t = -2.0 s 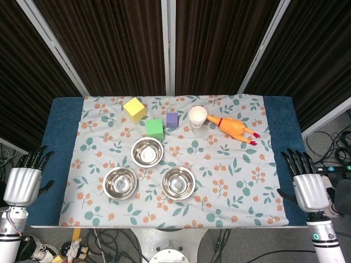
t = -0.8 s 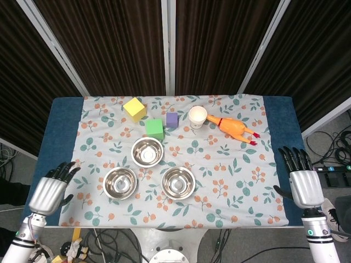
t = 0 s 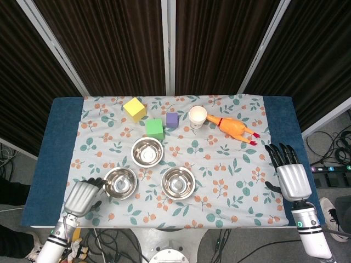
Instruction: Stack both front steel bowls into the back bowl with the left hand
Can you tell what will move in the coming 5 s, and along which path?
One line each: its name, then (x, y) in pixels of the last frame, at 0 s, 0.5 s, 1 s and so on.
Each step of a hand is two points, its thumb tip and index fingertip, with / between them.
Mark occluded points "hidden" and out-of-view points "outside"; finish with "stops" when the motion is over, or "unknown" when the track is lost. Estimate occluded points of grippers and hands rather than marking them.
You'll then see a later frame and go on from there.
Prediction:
steel bowl: (120, 183) (120, 183) (120, 183) (120, 183) (121, 182) (128, 186) (129, 174) (145, 161) (148, 152) stops
left robot hand: (101, 202)/(106, 181) (108, 207)/(119, 191) (114, 201)/(122, 189) (117, 198)/(124, 189) (120, 197)/(126, 190) (123, 198)/(128, 191) (126, 187)/(130, 179) (141, 173)/(146, 165) (146, 165)/(150, 157) (145, 162)/(151, 153) (136, 167)/(142, 158)
right robot hand: (265, 182)/(265, 146) (264, 183)/(265, 146) (267, 182)/(267, 145) (268, 182)/(269, 145) (269, 182)/(270, 145) (269, 182)/(271, 145) (270, 179)/(274, 142) (274, 177)/(280, 140) (279, 175)/(286, 138) (278, 176)/(285, 138) (276, 177)/(283, 140)

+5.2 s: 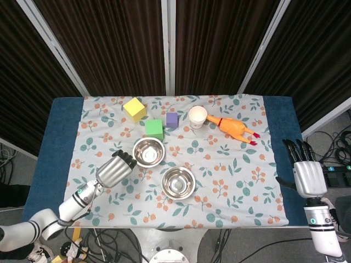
steel bowl: (178, 183) (178, 183) (178, 183) (178, 183) (178, 183) (182, 191) (173, 167) (162, 148) (155, 148) (152, 149) (150, 151)
left robot hand: (131, 171)/(137, 162) (150, 197)/(157, 189) (167, 204)/(173, 198) (174, 202)/(180, 198) (175, 200)/(181, 197) (175, 203)/(181, 197) (166, 178)/(171, 170) (157, 158)/(160, 149) (151, 158)/(154, 150) (149, 157)/(154, 149) (136, 155)/(142, 147)
right robot hand: (276, 178)/(283, 140) (279, 177)/(287, 139) (284, 175)/(292, 138) (287, 174)/(297, 136) (288, 172)/(299, 135) (289, 173)/(300, 136) (289, 173)/(300, 135) (289, 173)/(299, 135) (289, 173)/(300, 135) (288, 173)/(299, 136) (286, 174)/(297, 137)

